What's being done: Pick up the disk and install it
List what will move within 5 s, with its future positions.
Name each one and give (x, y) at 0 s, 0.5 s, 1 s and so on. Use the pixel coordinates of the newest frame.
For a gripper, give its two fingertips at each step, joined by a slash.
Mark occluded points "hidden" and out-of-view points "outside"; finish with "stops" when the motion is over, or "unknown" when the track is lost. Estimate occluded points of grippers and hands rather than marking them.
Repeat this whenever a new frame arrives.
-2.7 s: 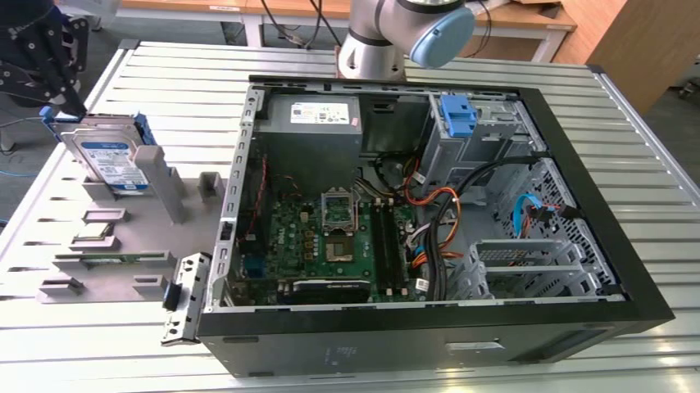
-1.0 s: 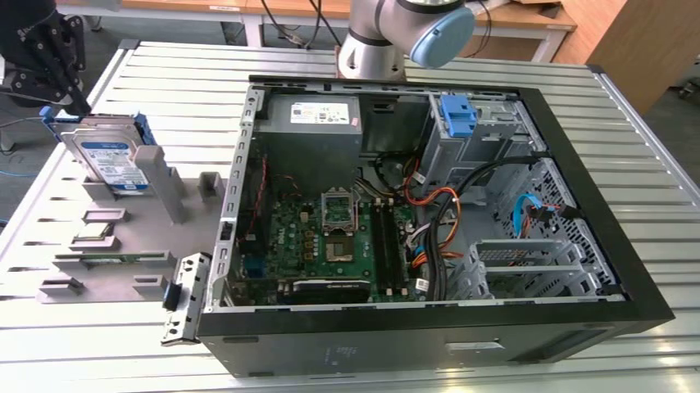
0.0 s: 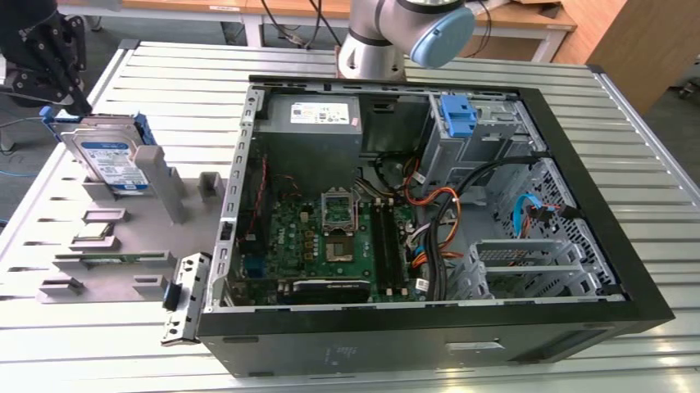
gripper: (82, 113)/(82, 114) (86, 113)/(86, 114) (88, 113)/(88, 114) (88, 113)/(88, 114) (89, 112)/(89, 112) (90, 113)/(89, 113) (90, 113)/(89, 113) (90, 113)/(89, 113) (92, 109)/(87, 117) (96, 103)/(82, 123) (98, 97)/(78, 127)

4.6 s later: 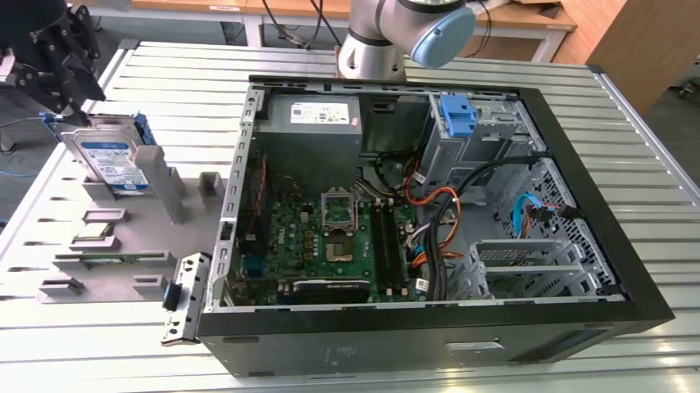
gripper: (96, 102)/(82, 123) (98, 96)/(77, 127) (99, 94)/(76, 129) (102, 100)/(80, 134) (105, 105)/(84, 140) (109, 111)/(88, 145) (112, 116)/(91, 150) stops

